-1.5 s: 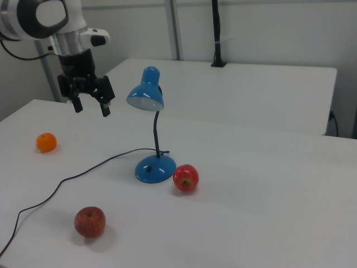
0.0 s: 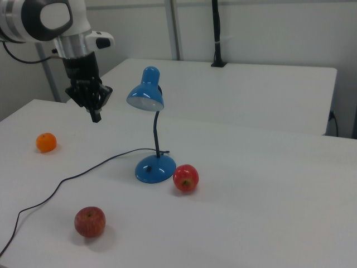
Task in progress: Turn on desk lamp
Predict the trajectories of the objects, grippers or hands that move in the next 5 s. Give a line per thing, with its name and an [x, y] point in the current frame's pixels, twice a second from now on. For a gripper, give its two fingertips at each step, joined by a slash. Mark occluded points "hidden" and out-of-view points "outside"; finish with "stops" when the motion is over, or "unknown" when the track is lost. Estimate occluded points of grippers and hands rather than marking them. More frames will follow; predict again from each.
black two-finger gripper: [95, 122]/[98, 122] [109, 145]/[112, 145] [123, 168]/[126, 168] [137, 172]/[140, 172] [147, 171]/[150, 171] [149, 170]/[151, 170] [148, 169]/[151, 169] [149, 169]/[151, 169] [150, 169]/[152, 169] [141, 171]/[144, 171] [132, 172]/[135, 172]

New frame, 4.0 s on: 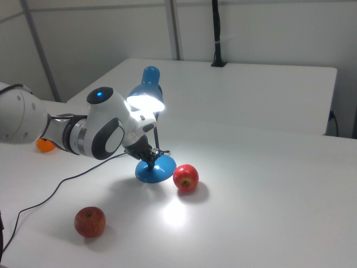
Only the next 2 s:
black two-finger gripper: [150, 169]/[152, 169] [141, 171]/[144, 171] [132, 172]/[135, 172] [109, 140]/[112, 141] [97, 123]/[100, 124]

